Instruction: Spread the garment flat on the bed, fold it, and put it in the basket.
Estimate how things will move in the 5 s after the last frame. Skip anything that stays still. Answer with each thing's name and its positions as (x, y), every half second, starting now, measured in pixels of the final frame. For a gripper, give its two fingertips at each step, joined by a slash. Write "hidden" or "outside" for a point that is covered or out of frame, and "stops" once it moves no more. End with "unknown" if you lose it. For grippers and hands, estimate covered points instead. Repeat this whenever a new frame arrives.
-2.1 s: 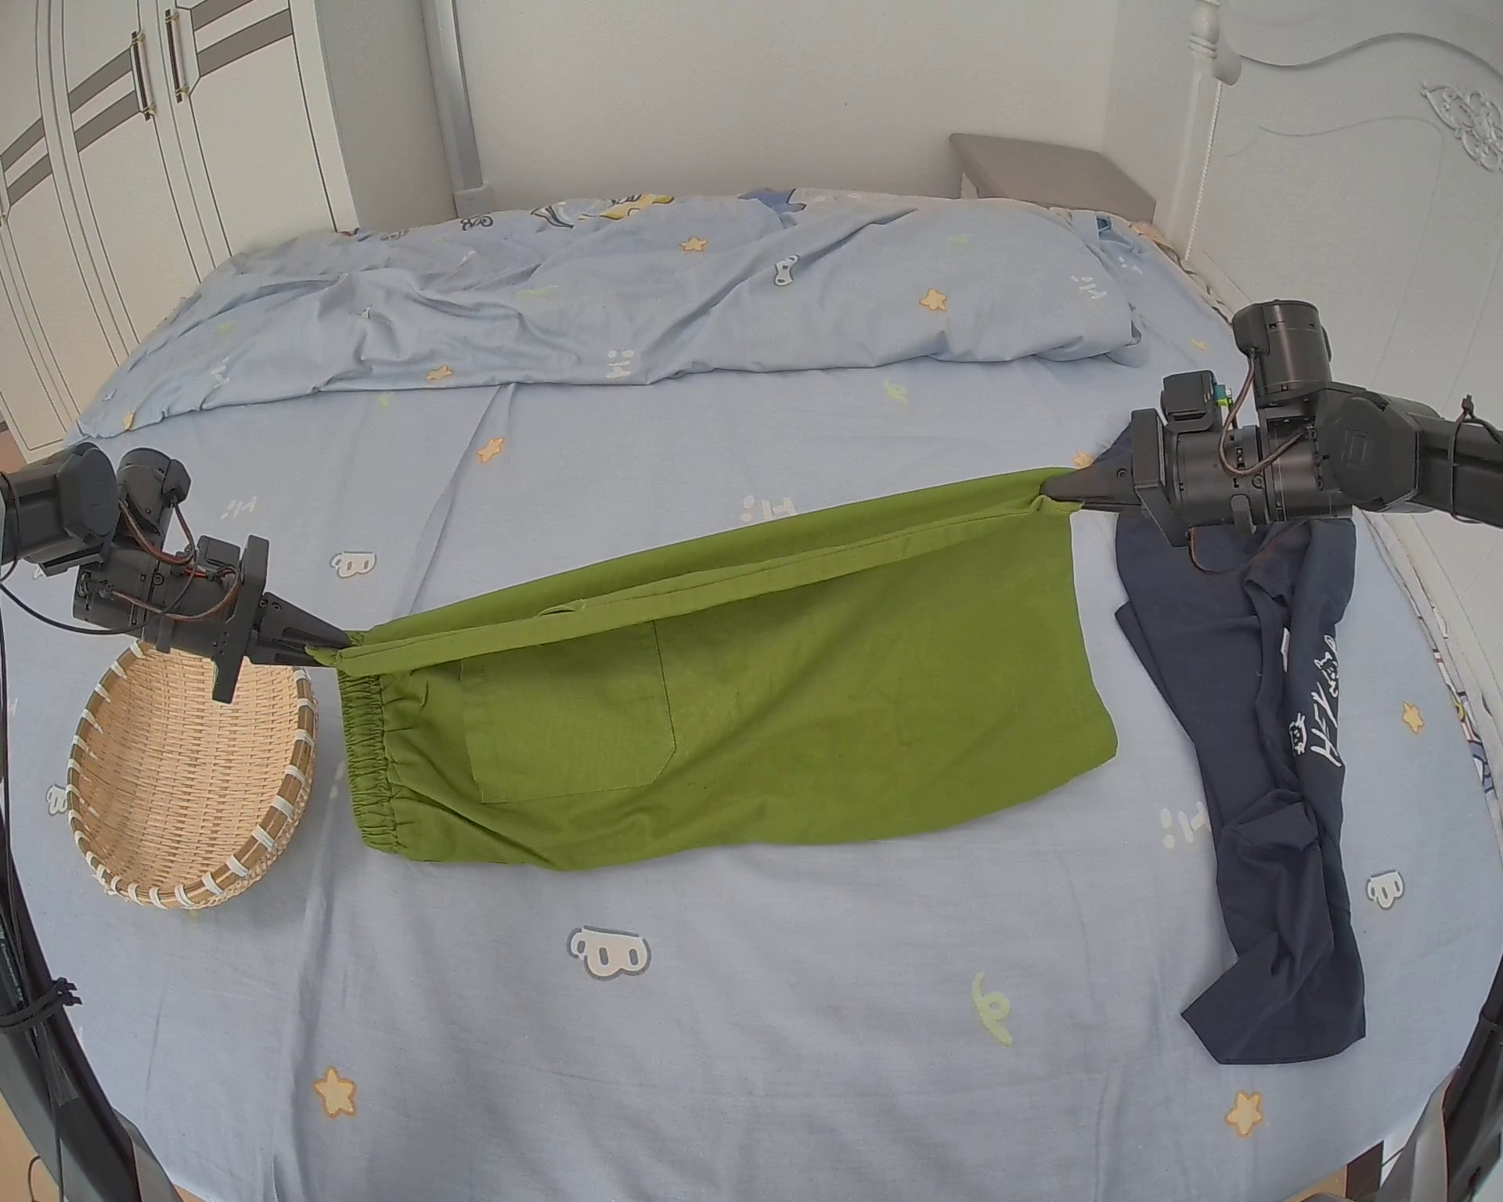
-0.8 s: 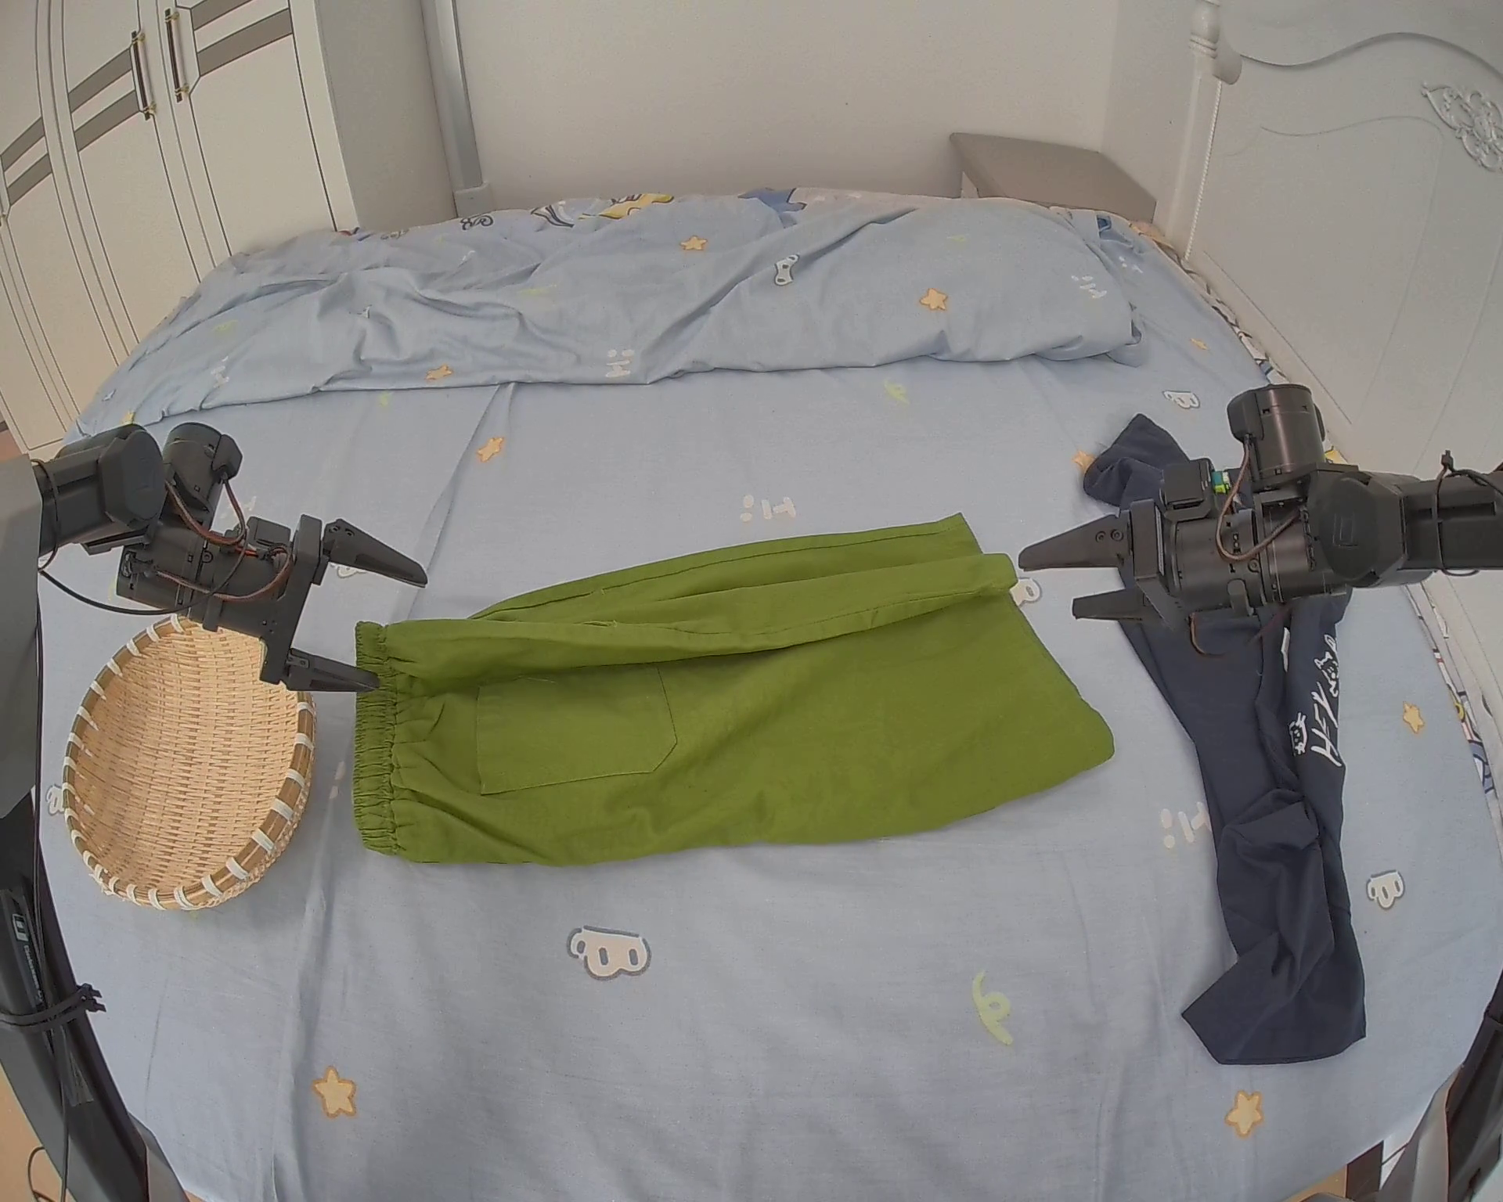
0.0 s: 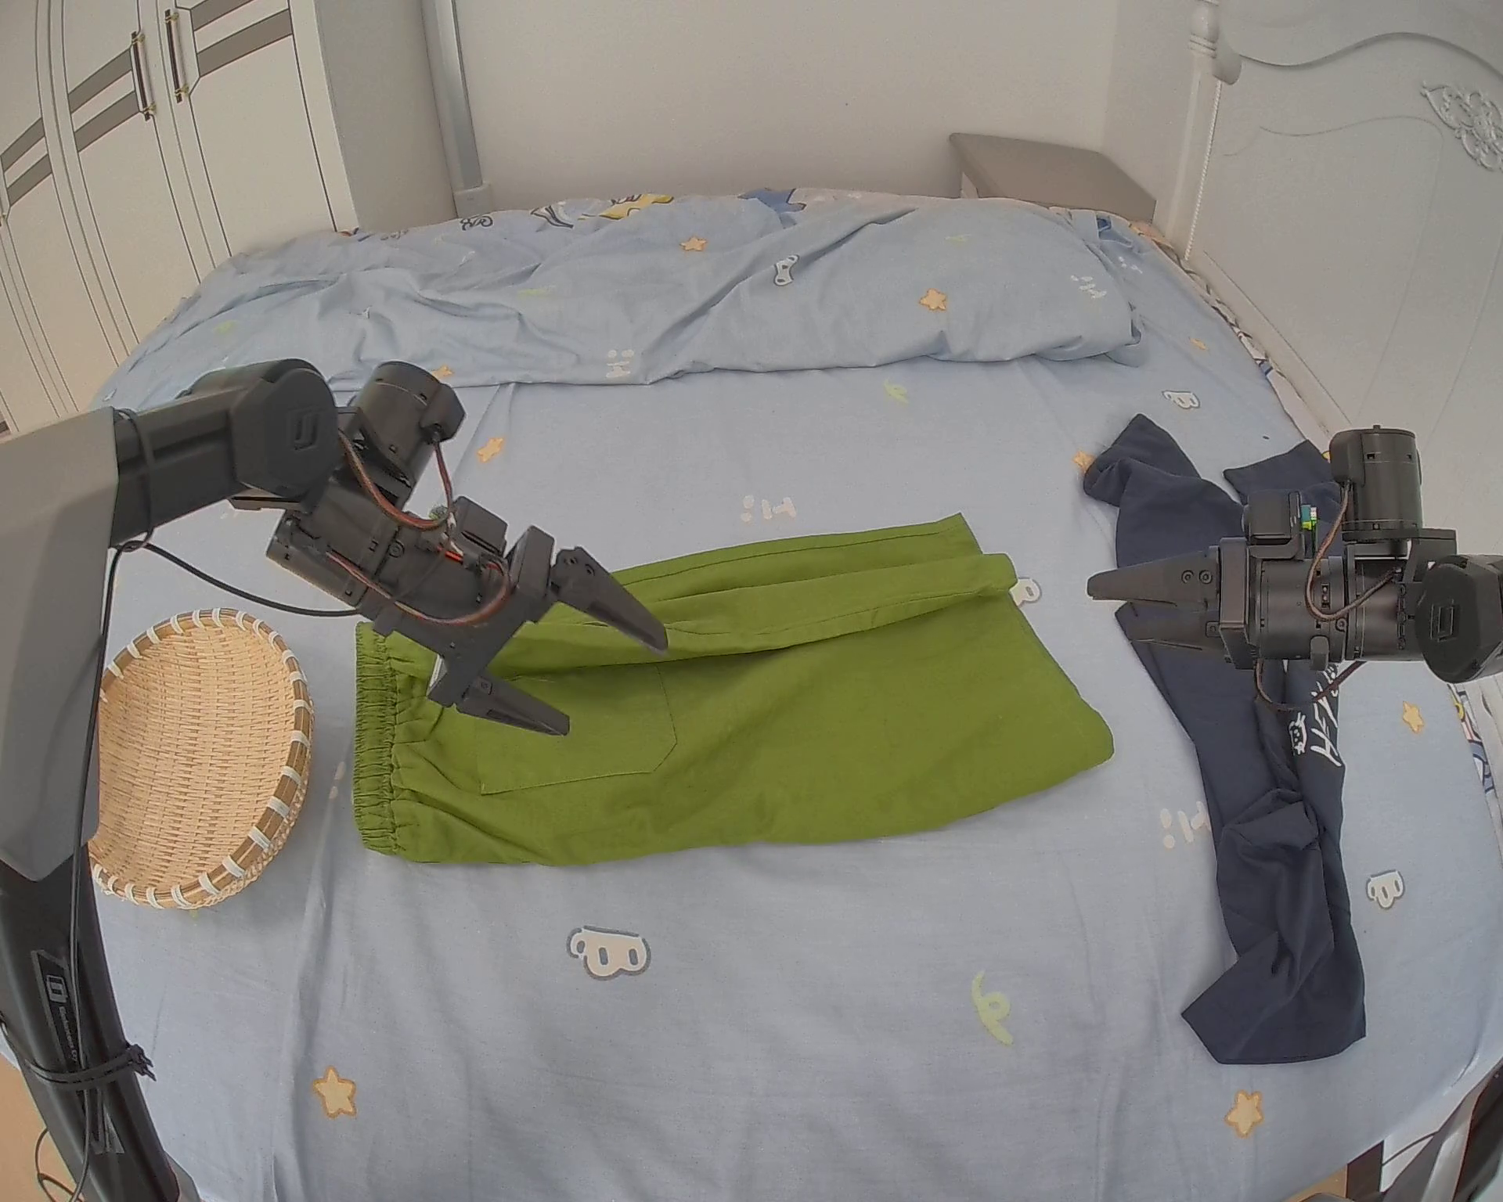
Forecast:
robot's left gripper: (564, 716)/(655, 635) (628, 752)/(727, 682) (617, 706)/(706, 637) (622, 660)/(706, 603) (620, 652)/(697, 582) (601, 671)/(670, 596) (603, 548)/(668, 493) (580, 564)/(643, 510) (547, 599)/(610, 545) (415, 733)/(463, 679) (330, 741)/(359, 686)
robot's right gripper: (1085, 591)/(1123, 629) (1090, 587)/(1127, 622) (1089, 589)/(1126, 624) (1090, 589)/(1128, 624) (1090, 590)/(1127, 625) (1091, 586)/(1127, 617) (1092, 586)/(1127, 615) (1098, 583)/(1133, 613) (1103, 576)/(1136, 605) (1108, 571)/(1140, 599) (1095, 585)/(1127, 609)

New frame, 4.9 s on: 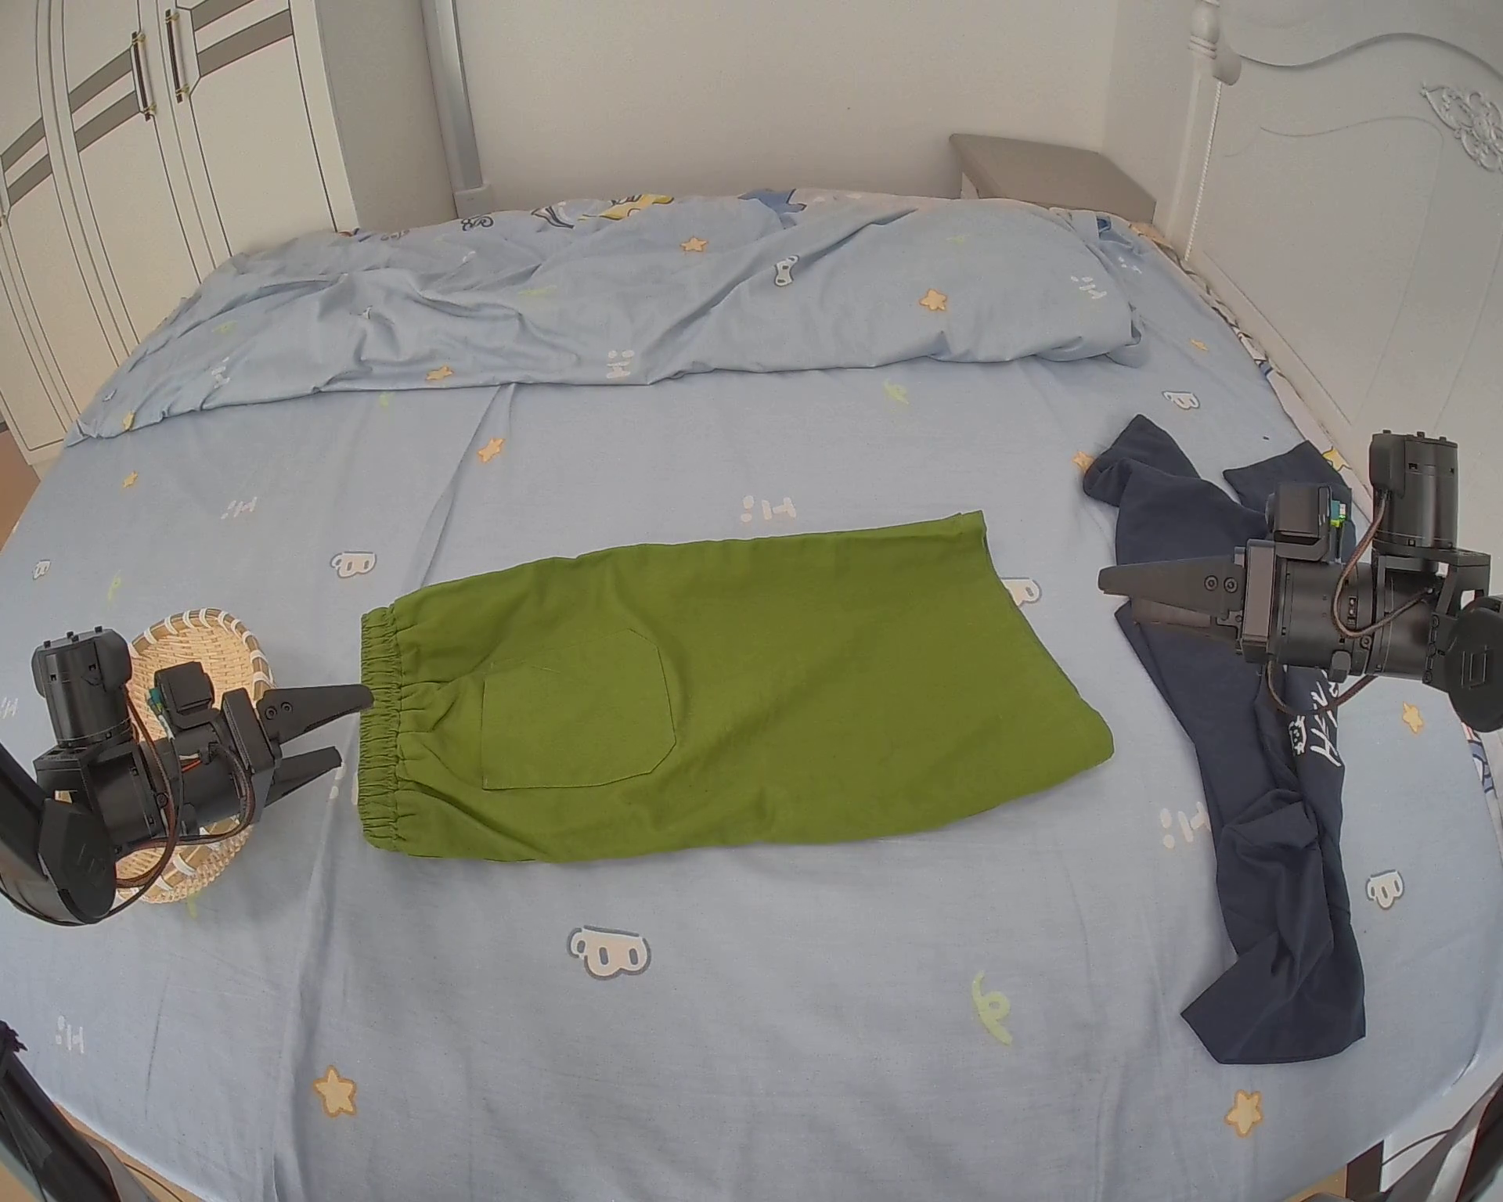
green shorts: (730, 693) (730, 693) (730, 693) (732, 693) (738, 693) (730, 691) (724, 690) (720, 690) (715, 690) (717, 698) (723, 774)
robot's left gripper: (330, 745)/(359, 689) (369, 764)/(407, 721) (387, 770)/(430, 730) (400, 757)/(446, 716) (451, 733)/(474, 709) (446, 727)/(453, 718) (425, 700)/(431, 691) (424, 698)/(430, 689) (423, 698)/(430, 689) (421, 704)/(427, 695) (386, 768)/(391, 758)
robot's right gripper: (1096, 584)/(1128, 608) (1095, 585)/(1126, 609) (1093, 586)/(1125, 611) (1091, 588)/(1123, 612) (1090, 584)/(1123, 610) (1080, 583)/(1133, 616) (1022, 674)/(1077, 696) (991, 701)/(1044, 723) (996, 720)/(1022, 733) (1030, 710)/(1034, 713) (1074, 782)/(1078, 785)

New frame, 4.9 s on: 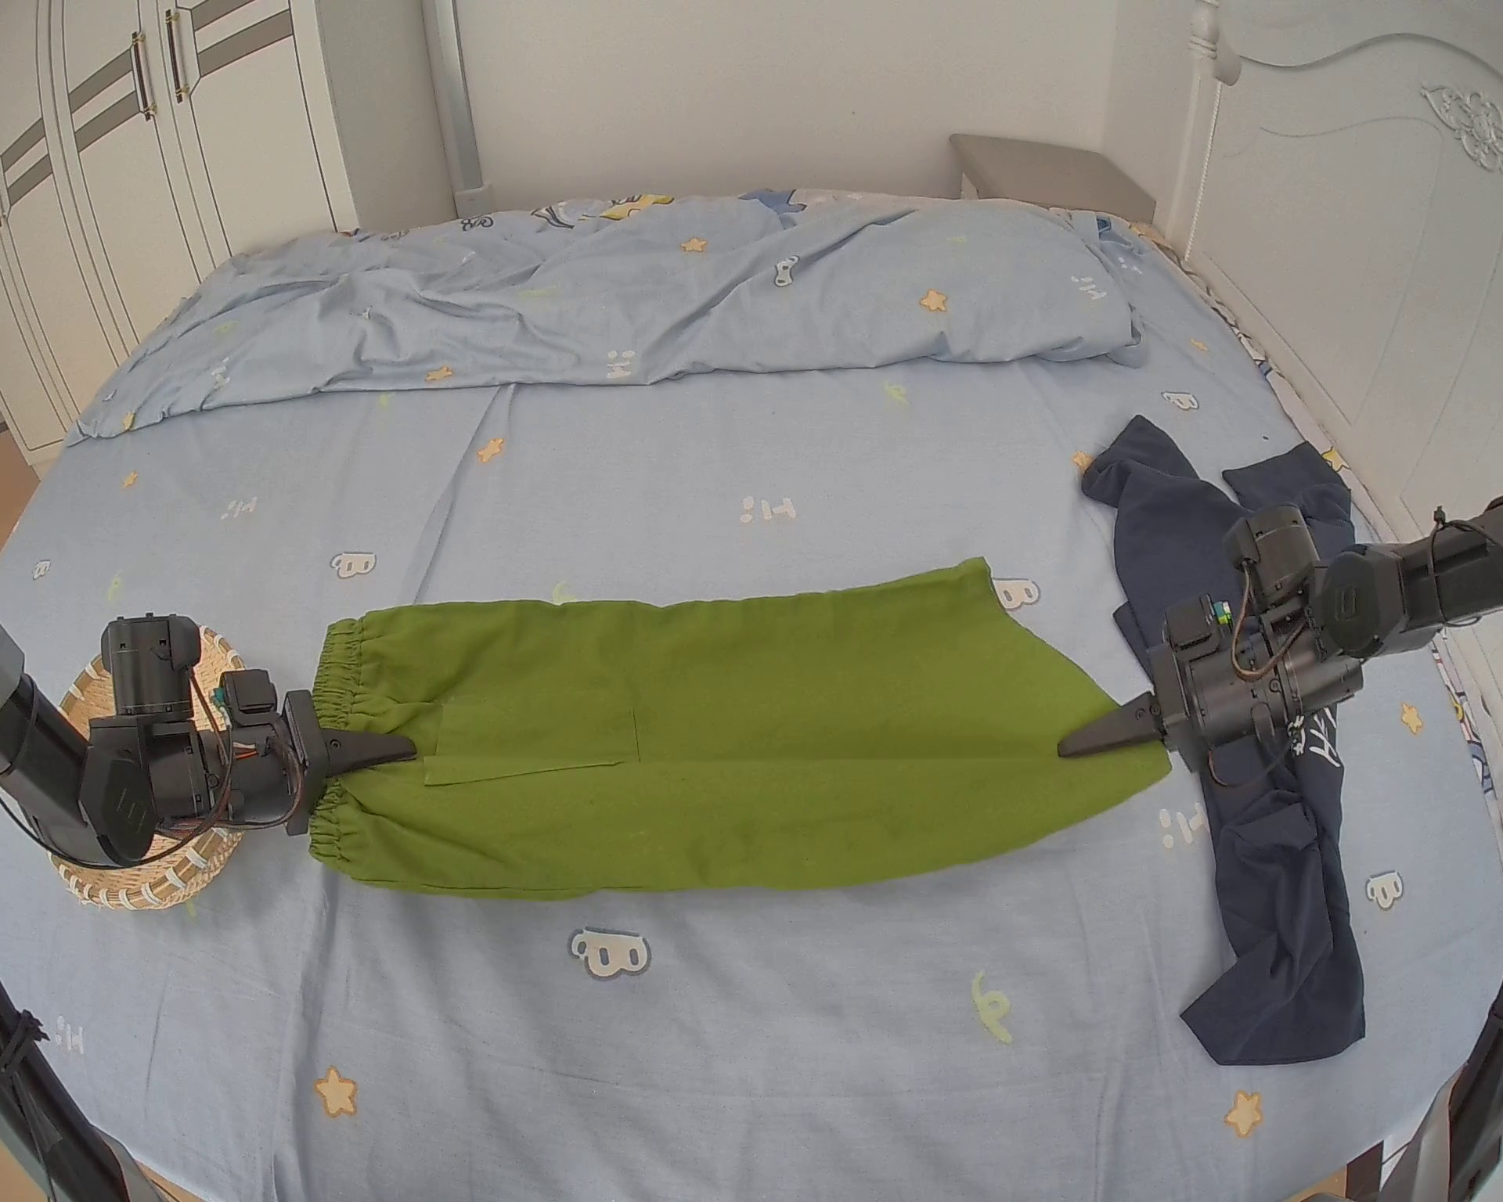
green shorts: (721, 739) (733, 911) (742, 986) (709, 988) (635, 979) (577, 965) (600, 958) (668, 958) (722, 973) (741, 987) (751, 995)
robot's left gripper: (393, 749)/(398, 738) (384, 913)/(391, 907) (382, 993)/(390, 990) (353, 975)/(362, 972) (278, 937)/(288, 932) (193, 851)/(205, 849) (303, 850)/(320, 852) (500, 831)/(524, 839) (701, 883)/(730, 890) (774, 921)/(803, 926) (767, 937)/(947, 962)
robot's right gripper: (1064, 748)/(1068, 751) (1094, 959)/(1098, 960) (1094, 1037)/(1101, 1034) (1087, 1017)/(1125, 1007) (1125, 868)/(1167, 870) (1152, 791)/(1190, 797) (1157, 786)/(1194, 793) (1157, 789)/(1195, 797) (1156, 795)/(1195, 801) stops

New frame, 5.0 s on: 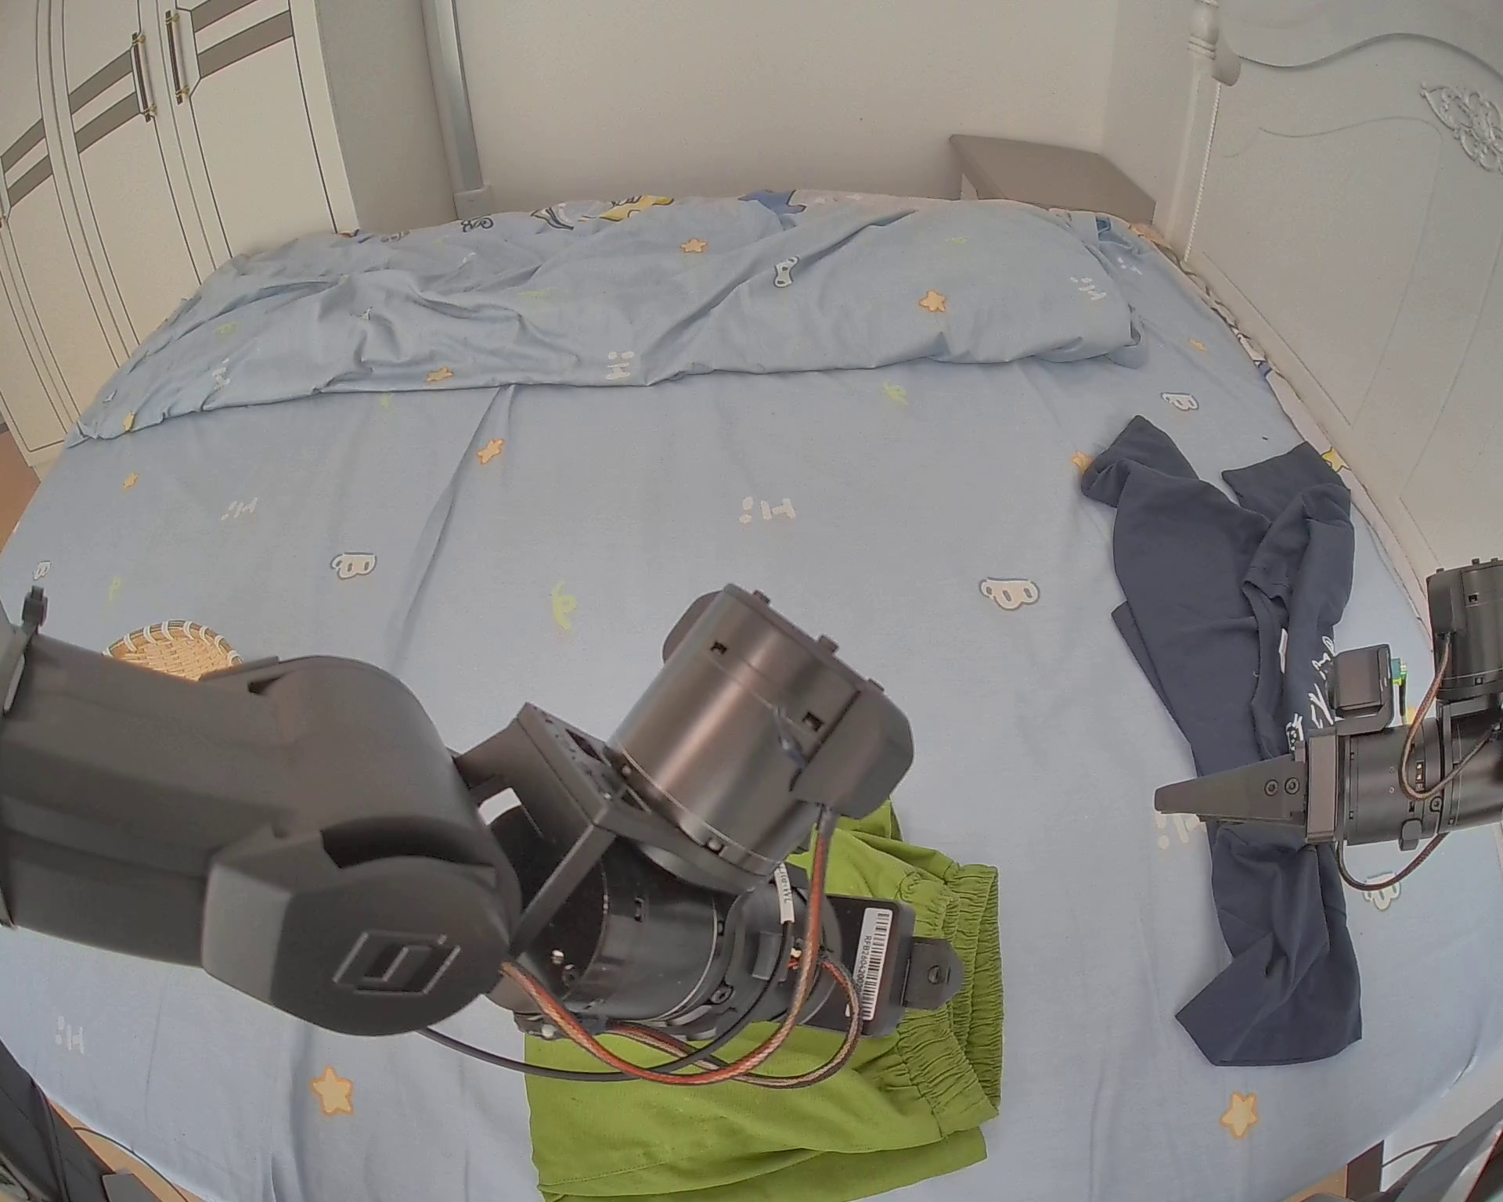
green shorts: (751, 995) (751, 995) (751, 995) (751, 995) (756, 995) (759, 994) (720, 970) (642, 911) (580, 866) (582, 875) (529, 852)
wicker basket: (150, 763) (150, 763) (150, 763) (150, 763) (150, 763) (150, 763) (152, 764) (158, 766) (176, 771) (247, 785) (283, 794)
robot's left gripper: (767, 937)/(947, 962) (643, 935)/(786, 893) (506, 959)/(578, 916) (510, 1001)/(581, 976) (614, 1009)/(691, 1006) (660, 1013)/(700, 1011) (632, 1004)/(642, 1001) (542, 864)/(552, 861) (530, 821)/(539, 817) stops
robot's right gripper: (1153, 802)/(1192, 808) (1152, 804)/(1189, 809) (1154, 818)/(1188, 815) (1154, 825)/(1187, 819) stops

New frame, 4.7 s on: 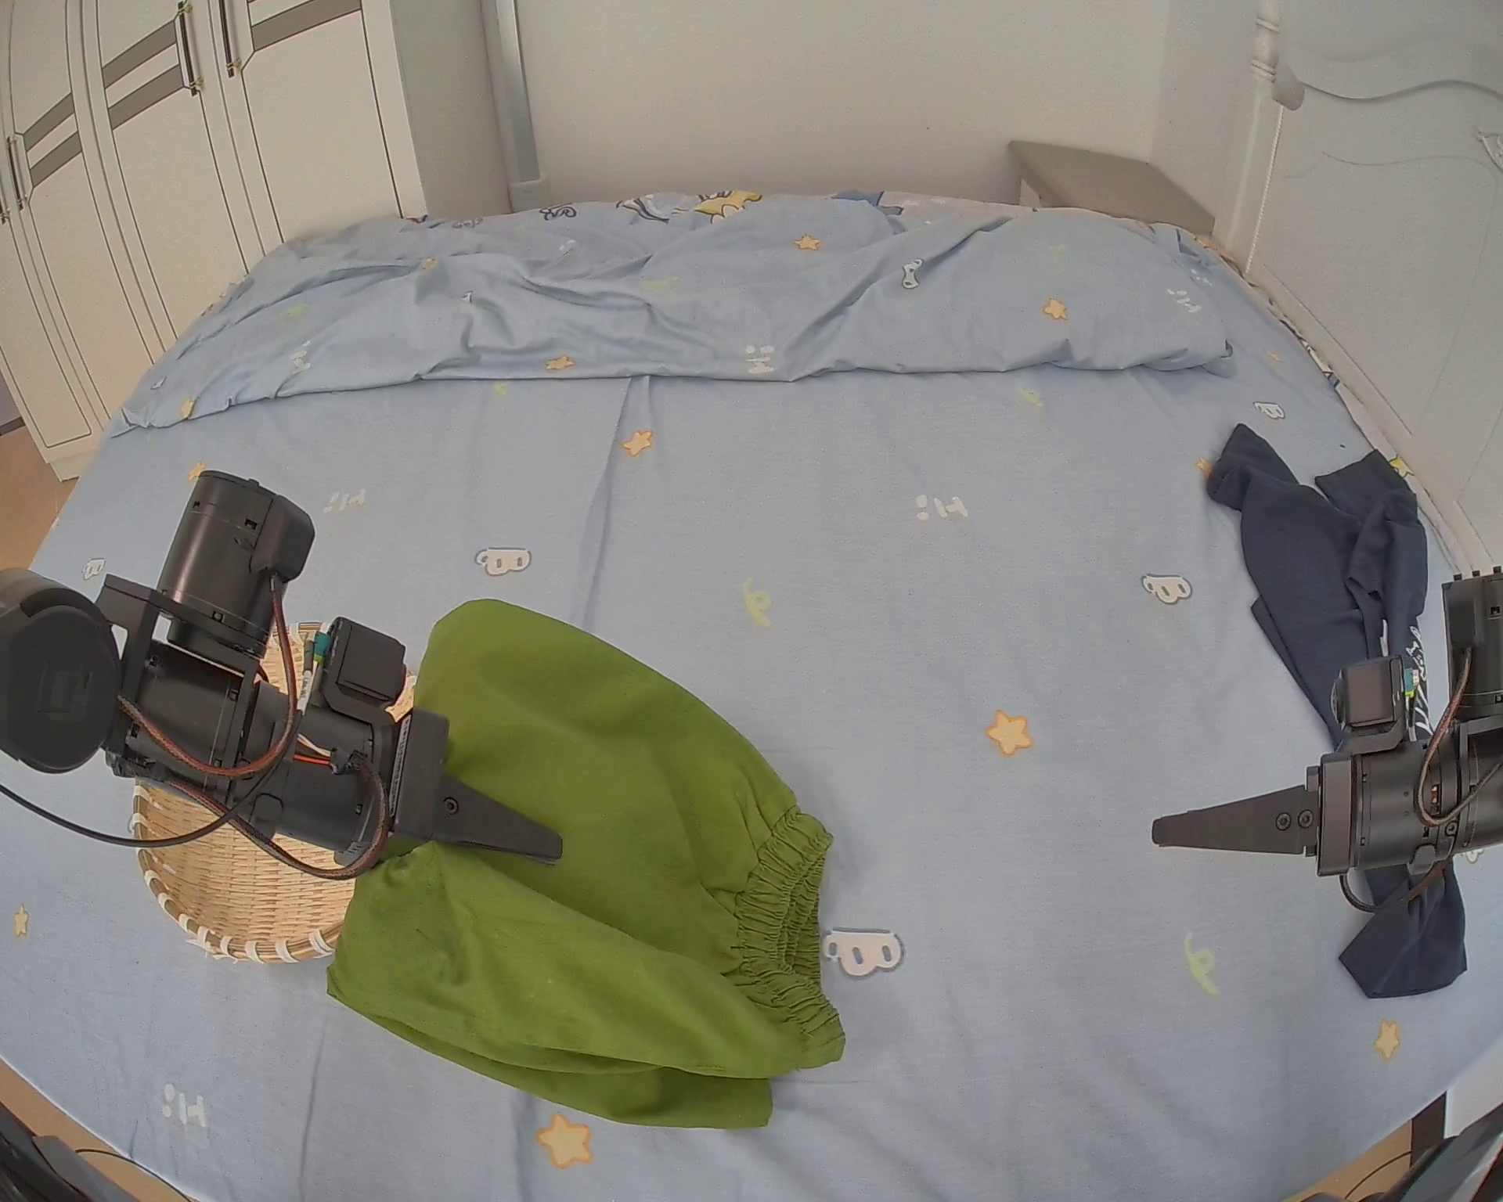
green shorts: (582, 878) (493, 834) (403, 791) (333, 762) (344, 795) stops
wicker basket: (275, 791) (289, 796) (303, 801) (315, 806) stops
robot's left gripper: (542, 834)/(552, 831) (493, 780)/(501, 778) (277, 611)/(283, 608) (244, 733)/(249, 728) (266, 808)/(271, 802) (238, 818)/(290, 761) (164, 749)/(227, 699) (94, 866)/(143, 899) (158, 1090)/(250, 1179) (65, 1008)/(167, 1052) (63, 1008)/(166, 1050)
robot's right gripper: (1151, 834)/(1184, 825) (1151, 834)/(1184, 824) (1152, 834)/(1185, 825) (1159, 832)/(1190, 820) (1153, 853)/(1182, 833) (1154, 852)/(1184, 832) (1225, 851)/(1239, 808) (1347, 1099)/(1355, 972) outside/(1364, 1085) (1456, 964)/outside (1433, 987)/outside

